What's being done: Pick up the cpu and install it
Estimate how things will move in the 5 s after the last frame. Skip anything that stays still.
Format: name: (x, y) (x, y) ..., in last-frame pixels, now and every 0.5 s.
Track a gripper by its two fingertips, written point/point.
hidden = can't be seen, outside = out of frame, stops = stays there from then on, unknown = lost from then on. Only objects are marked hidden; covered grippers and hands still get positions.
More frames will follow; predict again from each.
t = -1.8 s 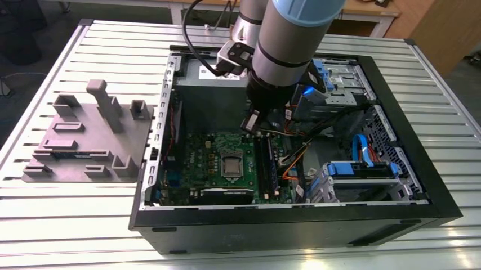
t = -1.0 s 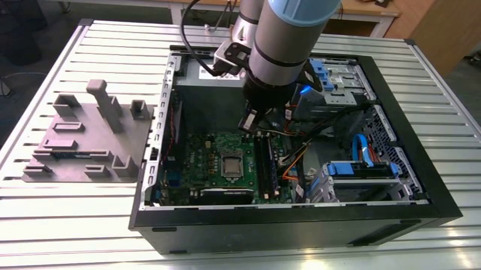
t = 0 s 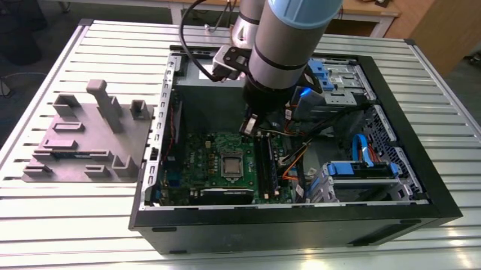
gripper: (251, 133)/(251, 133) (251, 135)/(251, 135) (250, 137)/(250, 137) (252, 137)/(252, 138) (251, 138)/(251, 138) (250, 140)/(250, 140) (250, 142)/(250, 142) (250, 142)/(250, 142) (250, 145)/(250, 145) stops

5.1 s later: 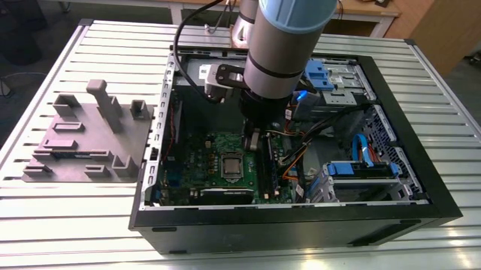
metal CPU socket lever: (245, 151) (245, 152) (245, 153) (245, 154) (246, 155) (246, 157) (247, 159) (247, 161) (247, 163) stops
gripper: (249, 148)/(249, 148) (250, 151)/(250, 152) (249, 154)/(249, 154) (249, 156)/(249, 156) (250, 159)/(250, 159) (250, 162)/(250, 162) (250, 166)/(250, 166) (249, 168)/(249, 168) (249, 170)/(249, 170) (249, 172)/(249, 172) (249, 174)/(249, 174)

